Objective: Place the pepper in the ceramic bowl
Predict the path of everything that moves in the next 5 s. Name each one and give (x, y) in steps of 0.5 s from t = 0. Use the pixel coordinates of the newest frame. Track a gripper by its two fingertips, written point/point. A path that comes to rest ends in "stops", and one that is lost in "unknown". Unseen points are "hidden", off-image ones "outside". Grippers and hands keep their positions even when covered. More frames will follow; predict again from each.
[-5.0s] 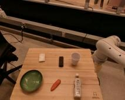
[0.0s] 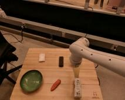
robot's right gripper: (76, 76)/(71, 61) (73, 78)/(68, 62) (72, 79)/(66, 63) (70, 80)/(64, 65) (68, 81)/(62, 66) (66, 82)/(60, 67) (65, 83)/(59, 68) (64, 84)/(58, 70) (64, 85)/(57, 71) (63, 85)/(56, 71) (63, 85)/(56, 72)

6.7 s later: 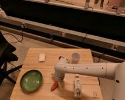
red pepper: (56, 85) (56, 85) (56, 85) (56, 85) (55, 85) (54, 83) (53, 82) (51, 81) (50, 81) (49, 81) (47, 80)
robot's right gripper: (62, 90)/(53, 76) (60, 88)/(54, 81) (58, 85)/(56, 83) (58, 86)/(55, 82) (57, 84)/(55, 82) (55, 83)/(54, 81) (55, 82)/(53, 80) (55, 84)/(50, 78) (52, 81)/(50, 80) (51, 80)/(49, 79) (50, 80)/(48, 78)

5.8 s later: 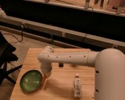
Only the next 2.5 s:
red pepper: (45, 77) (44, 75) (44, 73) (44, 72) (43, 72) (43, 72)
robot's right gripper: (47, 77)/(46, 76) (47, 75)/(45, 74) (47, 74)/(45, 73) (46, 73)/(45, 72) (46, 73)/(44, 72) (44, 73)/(43, 72)

